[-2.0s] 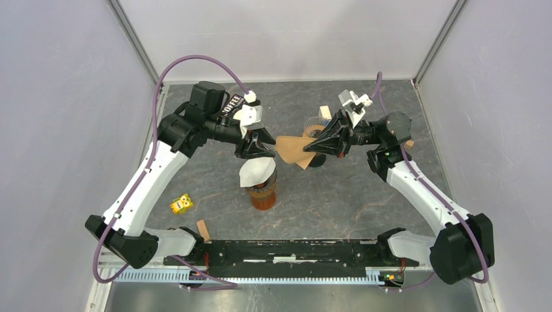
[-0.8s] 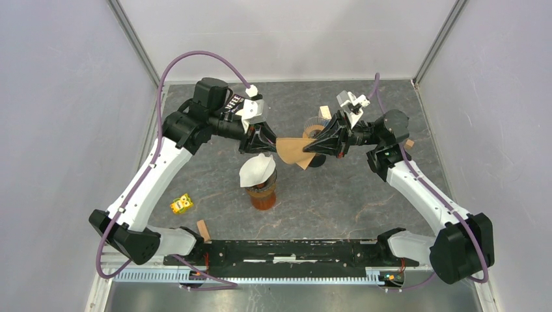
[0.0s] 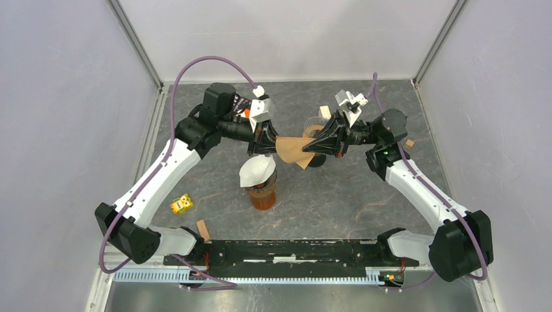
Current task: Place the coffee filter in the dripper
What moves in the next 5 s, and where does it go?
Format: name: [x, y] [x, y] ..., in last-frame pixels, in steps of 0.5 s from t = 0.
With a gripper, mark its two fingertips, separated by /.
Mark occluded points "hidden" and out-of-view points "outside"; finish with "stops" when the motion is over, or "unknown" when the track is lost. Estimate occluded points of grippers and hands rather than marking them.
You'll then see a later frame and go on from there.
brown paper coffee filter: [295, 150] [294, 131] [292, 117] [294, 114] [296, 116] [299, 120] [302, 123] [302, 121] [300, 118] [297, 119] [294, 124]
robot's left gripper: [288, 149]/[288, 150] [292, 136]/[292, 136] [289, 120]/[289, 120] [294, 118]/[294, 118] [296, 120]/[296, 120] [297, 122]/[297, 122] [298, 122]/[298, 122] [294, 117]/[298, 117] [291, 115]/[299, 116] [293, 118]/[293, 118] [289, 120]/[289, 120]
robot's right gripper: [302, 147]/[302, 147] [302, 126]/[307, 106] [295, 131]/[306, 106] [292, 132]/[303, 109] [296, 128]/[306, 109] [300, 123]/[309, 109] [305, 116]/[307, 114] stops

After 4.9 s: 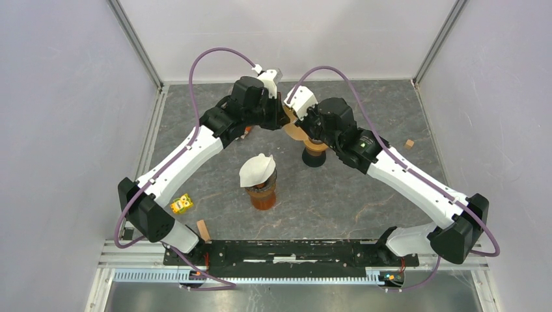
brown paper coffee filter: [294, 124] [294, 123] [295, 122] [296, 122] [305, 120] [311, 115] [315, 115] stops
robot's left gripper: [289, 120]/[289, 120] [289, 120]/[289, 120] [293, 119]/[293, 119] [296, 119]/[296, 119] [303, 124]/[303, 124] [308, 118]/[317, 120] [303, 116]/[316, 119] [306, 117]/[320, 122] [305, 118]/[319, 125] [305, 119]/[319, 127] [309, 125]/[316, 130]
robot's right gripper: [302, 114]/[302, 114] [303, 113]/[304, 112] [298, 119]/[305, 112] [299, 119]/[303, 116] [314, 113]/[314, 113] [318, 114]/[318, 114] [321, 112]/[321, 112] [317, 114]/[317, 114] [319, 113]/[319, 113] [318, 116]/[318, 116] [314, 118]/[314, 118]

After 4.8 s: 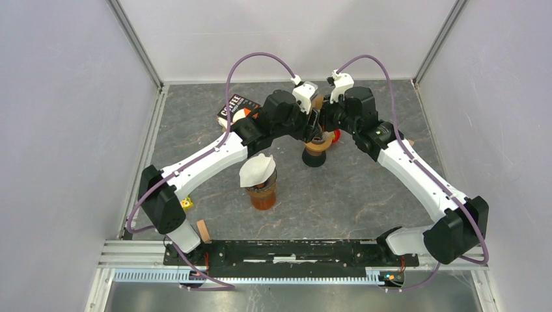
brown paper coffee filter: [318, 114] [316, 115] [308, 119] [300, 125] [296, 131] [247, 134] [199, 138] [206, 160] stops
robot's left gripper: [307, 123]/[319, 130] [311, 126]/[312, 127] [282, 103]/[296, 115] [277, 110]/[285, 132] [285, 125]/[286, 131] [256, 111]/[256, 111] [195, 148]/[195, 148] [194, 164]/[201, 162] [202, 136]/[215, 135] [219, 126]/[224, 123] [222, 124]/[226, 121]
robot's right gripper: [316, 116]/[316, 116] [313, 117]/[313, 117] [310, 118]/[310, 118] [298, 126]/[298, 126] [295, 131]/[295, 131] [296, 135]/[304, 119] [299, 135]/[309, 117] [300, 138]/[311, 120] stops

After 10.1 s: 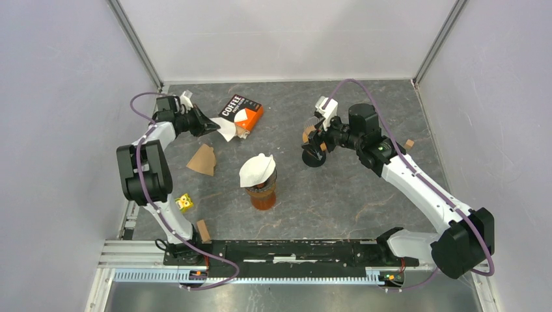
white paper coffee filter: [224, 128] [217, 132] [251, 115] [280, 104] [285, 115] [291, 126] [295, 134] [296, 136] [295, 140] [296, 142] [297, 148]
robot's left gripper: [219, 127]/[219, 127] [212, 131]/[212, 131] [236, 104]/[236, 104] [269, 104]/[269, 104] [277, 125]/[277, 125] [287, 130]/[287, 130] [289, 131]/[289, 131] [279, 122]/[283, 119] [271, 123]/[277, 146] [290, 146]/[290, 146] [291, 151]/[291, 151]
robot's right gripper: [302, 145]/[315, 127] [302, 146]/[314, 127] [295, 137]/[303, 115] [304, 138]/[314, 115] [313, 146]/[317, 120] [308, 147]/[310, 124] [305, 136]/[305, 134] [312, 132]/[312, 132] [303, 146]/[303, 146] [301, 151]/[301, 150] [314, 160]/[315, 144]

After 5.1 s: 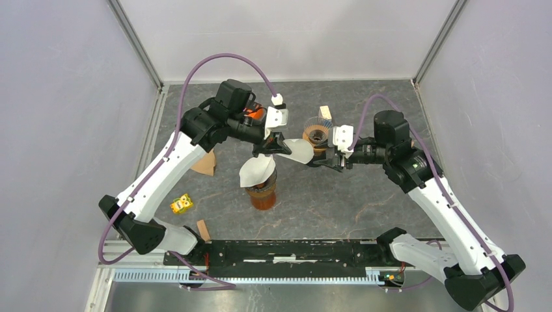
white paper coffee filter: [298, 151] [298, 154] [299, 154] [300, 150] [300, 148] [300, 148] [301, 148] [301, 148] [302, 150] [303, 153] [299, 171]
robot's left gripper: [292, 152]/[292, 152] [292, 156]/[292, 156] [292, 156]/[292, 156] [295, 149]/[295, 149] [295, 147]/[295, 147] [295, 146]/[295, 146] [296, 147]/[296, 147] [296, 147]/[296, 147] [296, 146]/[296, 146] [299, 150]/[299, 150] [293, 171]/[293, 171]
robot's right gripper: [313, 161]/[314, 147] [313, 159]/[314, 153] [313, 160]/[313, 157] [313, 161]/[313, 159] [315, 159]/[315, 157] [315, 161]/[315, 159] [314, 163]/[314, 157] [315, 163]/[315, 158] [314, 163]/[314, 157] [310, 163]/[310, 156] [321, 170]/[321, 157]

